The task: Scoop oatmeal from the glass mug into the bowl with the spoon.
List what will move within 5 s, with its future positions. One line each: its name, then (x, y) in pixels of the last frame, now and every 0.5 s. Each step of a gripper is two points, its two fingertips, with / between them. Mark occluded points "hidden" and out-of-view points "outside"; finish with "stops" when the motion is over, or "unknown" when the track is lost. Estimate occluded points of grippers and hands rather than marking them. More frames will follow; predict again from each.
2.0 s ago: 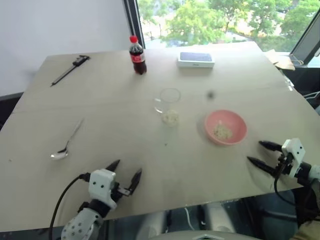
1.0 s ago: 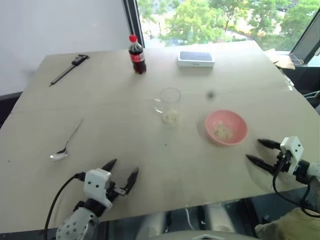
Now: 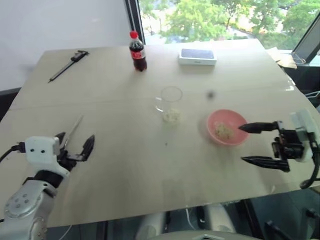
metal spoon: (66, 140) (68, 138) (69, 137) (69, 136) (95, 114) (140, 99) (169, 90) (172, 88) (175, 87) (189, 70) (202, 54)
left gripper: (66, 132)/(94, 134) (61, 137)/(82, 139) (64, 138)/(76, 139) (68, 138)/(73, 139) (93, 117)/(96, 118) (137, 101)/(140, 103) (164, 91)/(167, 94) (152, 81)/(158, 87) (140, 71)/(149, 80) (132, 81)/(141, 87) (139, 94)/(147, 100)
right gripper: (238, 127)/(241, 158) (223, 124)/(226, 154) (215, 121)/(217, 151) (215, 118)/(216, 148) (202, 97)/(202, 119) (182, 74)/(180, 84) (171, 60)/(168, 62) (177, 58)/(174, 60) (183, 57)/(180, 59) (204, 38)/(201, 40) (221, 20)/(219, 22)

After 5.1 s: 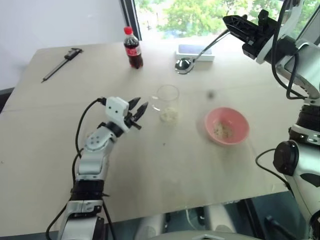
metal spoon: (205, 50) (208, 50) (209, 51) (209, 52) (206, 54) (195, 77) (185, 96) (185, 100) (200, 89) (211, 81) (217, 81)
glass mug: (167, 104) (167, 104) (167, 104) (166, 104) (167, 104) (173, 105) (177, 106) (180, 107) (187, 104) (192, 102) (194, 101)
left gripper: (141, 97)/(148, 102) (144, 94)/(154, 101) (148, 92)/(157, 100) (152, 91)/(157, 99) (156, 90)/(158, 95) (163, 90)/(165, 93) (169, 90)/(170, 93) (172, 89)/(174, 92) (177, 87)/(179, 90) (181, 86)/(183, 89) (183, 85)/(185, 89)
right gripper: (225, 17)/(222, 19) (227, 17)/(225, 19) (229, 18)/(226, 20) (229, 21)/(226, 23) (225, 22)/(222, 24) (203, 49)/(201, 51) (187, 75)/(184, 77) (187, 81)/(184, 84) (210, 64)/(207, 66) (223, 56)/(220, 58) (232, 56)/(230, 58)

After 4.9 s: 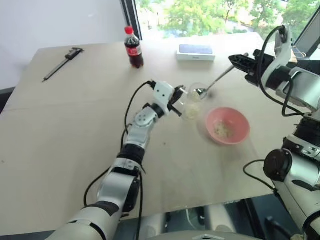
metal spoon: (216, 81) (219, 82) (224, 83) (235, 79) (250, 97) (251, 108) (245, 109) (222, 70) (184, 81) (170, 96) (165, 107)
glass mug: (194, 101) (194, 101) (194, 101) (193, 102) (187, 102) (185, 102) (182, 102) (165, 104) (160, 108) stops
left gripper: (183, 86)/(185, 89) (183, 85)/(185, 89) (183, 85)/(184, 89) (182, 86)/(183, 89) (177, 87)/(179, 90) (174, 88)/(176, 91) (170, 88)/(171, 91) (151, 91)/(153, 93) (145, 97)/(148, 99) (144, 99)/(147, 101) (143, 100)/(146, 102)
right gripper: (230, 56)/(229, 58) (238, 57)/(236, 59) (245, 64)/(243, 67) (258, 64)/(257, 67) (276, 83)/(274, 87) (268, 90)/(265, 94) (246, 88)/(242, 91) (238, 42)/(235, 44) (195, 53)/(193, 55) (182, 60)/(178, 62) (183, 56)/(177, 58)

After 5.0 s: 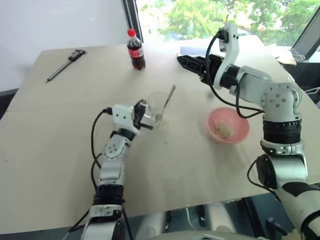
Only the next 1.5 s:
left gripper: (143, 100)/(146, 102) (136, 100)/(147, 109) (125, 116)/(140, 121) (104, 141)/(126, 149)
right gripper: (183, 56)/(177, 58) (191, 57)/(184, 59) (224, 73)/(214, 76) (265, 104)/(250, 113)

